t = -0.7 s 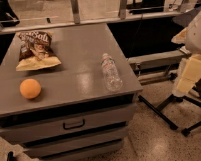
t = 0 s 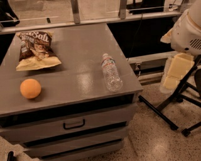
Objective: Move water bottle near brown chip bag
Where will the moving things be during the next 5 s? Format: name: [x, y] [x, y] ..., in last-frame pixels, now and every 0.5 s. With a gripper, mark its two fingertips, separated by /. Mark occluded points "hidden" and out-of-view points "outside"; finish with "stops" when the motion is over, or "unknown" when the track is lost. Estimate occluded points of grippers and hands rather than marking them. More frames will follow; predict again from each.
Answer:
clear plastic water bottle: [112, 73] [112, 73] [112, 73] [112, 73] [112, 73] [112, 73] [110, 74] [107, 75] [102, 63] [94, 51] [85, 49]
robot gripper with yellow fingers: [165, 91]/[161, 40] [149, 86]/[148, 38] [136, 83]/[136, 38] [122, 81]/[124, 39] [108, 80]/[115, 43] [101, 81]/[112, 49] [100, 83]/[112, 60] [100, 80]/[109, 68] [97, 67]/[103, 57] [90, 55]/[96, 46] [80, 51]/[88, 44]

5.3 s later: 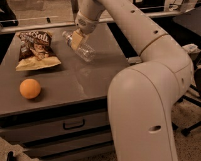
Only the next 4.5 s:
clear plastic water bottle: [79, 47] [76, 48] [72, 49] [67, 50] [64, 51] [62, 52] [62, 53] stops
robot gripper with yellow fingers: [74, 49]/[82, 42] [70, 49]/[79, 44] [65, 49]/[76, 45] [60, 50]/[72, 47] [57, 50]/[69, 49] [54, 49]/[70, 49] [49, 46]/[74, 50] [47, 43]/[77, 50] [48, 40]/[79, 47] [49, 34]/[81, 44]

